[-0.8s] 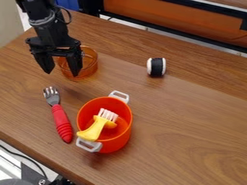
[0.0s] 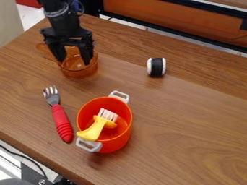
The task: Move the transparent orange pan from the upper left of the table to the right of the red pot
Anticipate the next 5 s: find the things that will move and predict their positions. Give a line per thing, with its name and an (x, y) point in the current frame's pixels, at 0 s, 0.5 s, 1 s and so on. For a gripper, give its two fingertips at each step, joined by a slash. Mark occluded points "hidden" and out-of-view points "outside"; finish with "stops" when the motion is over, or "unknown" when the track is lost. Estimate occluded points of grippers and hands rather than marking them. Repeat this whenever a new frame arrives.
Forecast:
transparent orange pan: (71, 61) (71, 61) (71, 61) (71, 60) (73, 59) (74, 66) (89, 71) (105, 79) (114, 79) (125, 80) (140, 85)
black robot gripper: (61, 61)/(87, 64) (79, 58)/(102, 64) (84, 63)/(101, 68) (89, 67)/(100, 70) (94, 69)/(97, 70) (98, 74)/(102, 74) (114, 79)/(118, 80) (131, 87)/(135, 88) (140, 86)/(145, 87) (151, 84)/(157, 85) (169, 91)/(175, 92)

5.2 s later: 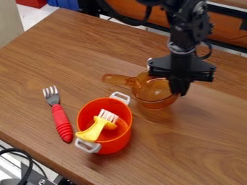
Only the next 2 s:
transparent orange pan: (147, 88) (169, 99) (174, 99) (176, 99) (176, 100)
black robot gripper: (176, 94)/(183, 95) (198, 106)/(206, 107) (202, 107)/(213, 108) (196, 101)/(215, 100) (181, 89)/(213, 86)

